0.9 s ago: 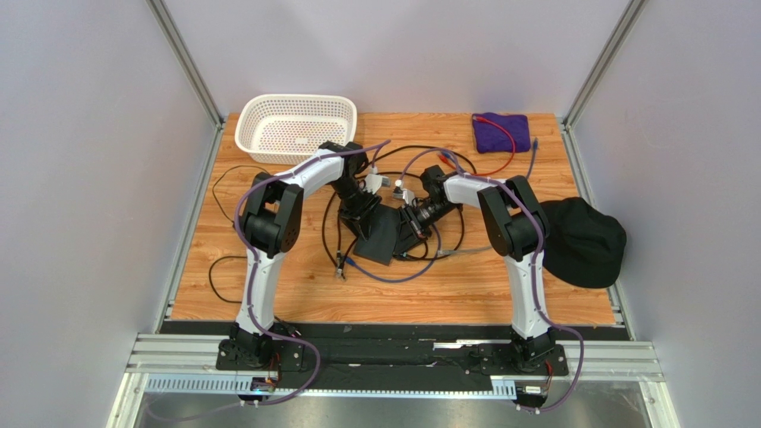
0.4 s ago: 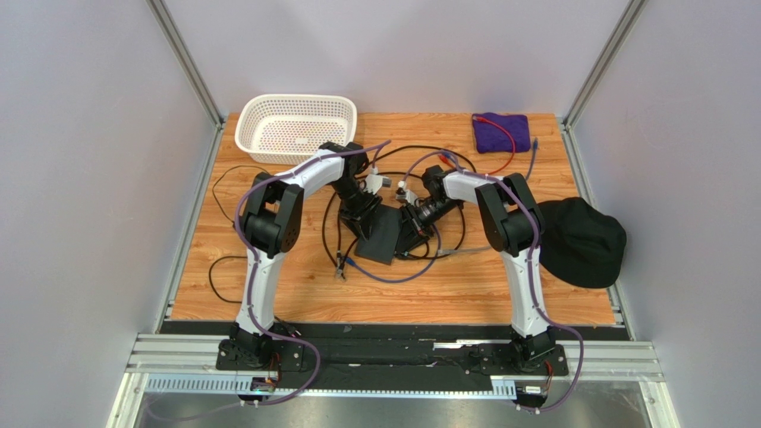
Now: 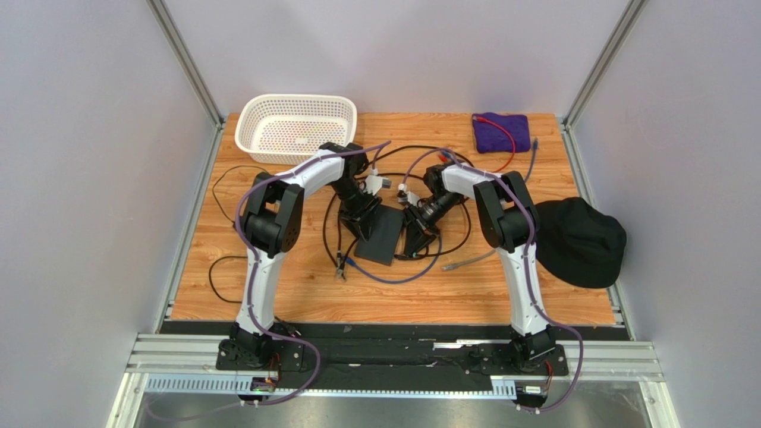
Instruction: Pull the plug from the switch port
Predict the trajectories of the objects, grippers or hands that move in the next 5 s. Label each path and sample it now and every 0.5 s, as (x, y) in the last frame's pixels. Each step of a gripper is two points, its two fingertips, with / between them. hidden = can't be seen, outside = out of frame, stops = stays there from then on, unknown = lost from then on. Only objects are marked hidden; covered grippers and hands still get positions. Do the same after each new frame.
long black cable: (400, 209) (403, 203) stops
robot's right gripper: (407, 254)/(409, 255) (425, 211)/(426, 211) (470, 170)/(474, 170) (455, 178)/(476, 174) (414, 229)/(423, 225) (399, 255)/(405, 251) (395, 257)/(400, 257) (393, 261)/(398, 261) stops

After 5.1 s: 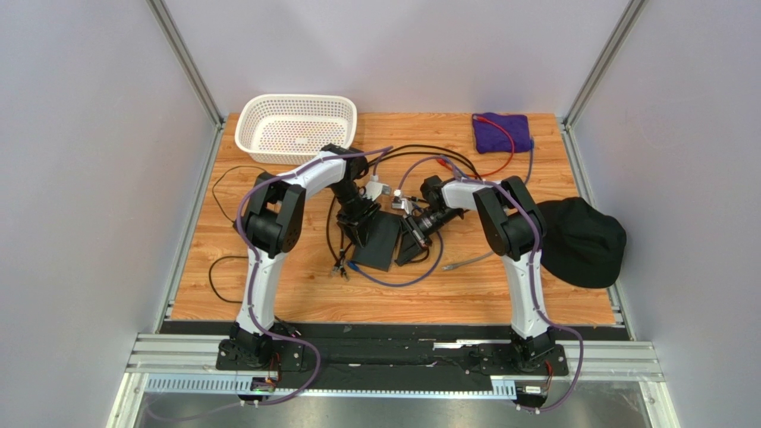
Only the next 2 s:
black network switch: (377, 241) (386, 239) (409, 237) stops
looped black cable: (384, 243) (386, 211) (382, 195) stops
robot's left gripper: (357, 244)/(364, 247) (358, 227)/(364, 230) (320, 151)/(341, 164) (261, 22)/(303, 40) (263, 154)/(296, 160)
robot's right gripper: (398, 263)/(399, 263) (425, 221)/(425, 221) (448, 133)/(473, 128) (471, 46)/(513, 40) (451, 160)/(485, 152)

